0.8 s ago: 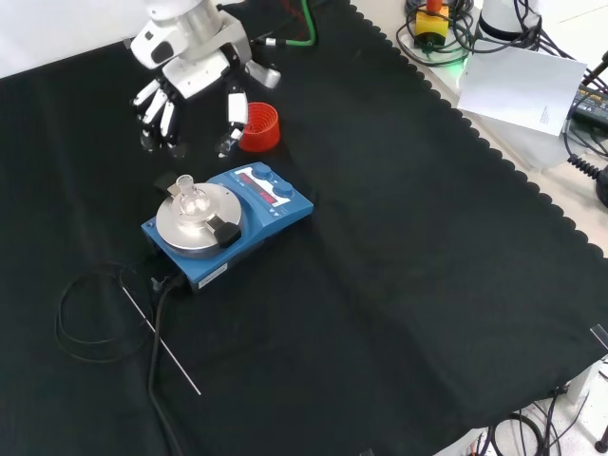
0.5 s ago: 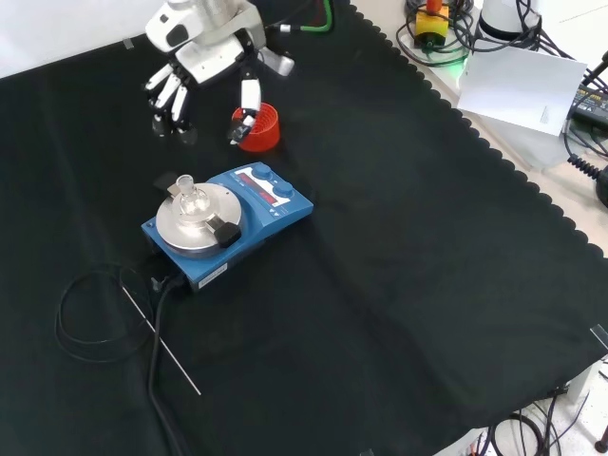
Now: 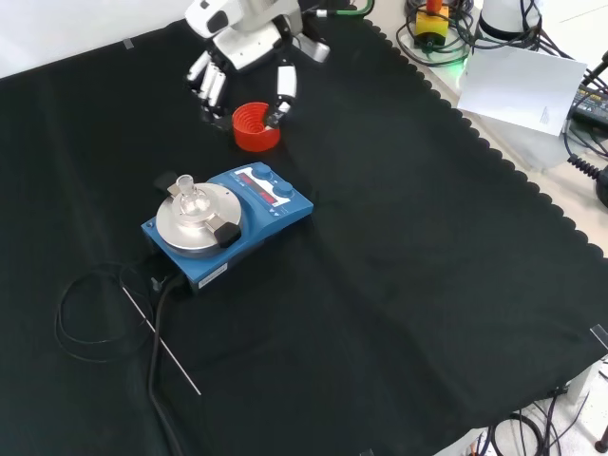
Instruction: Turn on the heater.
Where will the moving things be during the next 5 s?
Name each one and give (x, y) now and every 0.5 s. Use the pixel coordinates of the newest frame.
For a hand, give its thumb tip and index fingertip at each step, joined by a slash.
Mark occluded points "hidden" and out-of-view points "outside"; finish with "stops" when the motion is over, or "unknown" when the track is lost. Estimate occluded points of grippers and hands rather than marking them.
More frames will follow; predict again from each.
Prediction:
white five-fingered robot hand: (266, 128)/(225, 125) (283, 136)/(245, 139) (300, 143)/(264, 152) (317, 151)/(284, 165) (314, 154)/(281, 171) (312, 157)/(278, 178) (314, 159)/(280, 181) (317, 161)/(282, 183) (318, 161)/(283, 184) stops

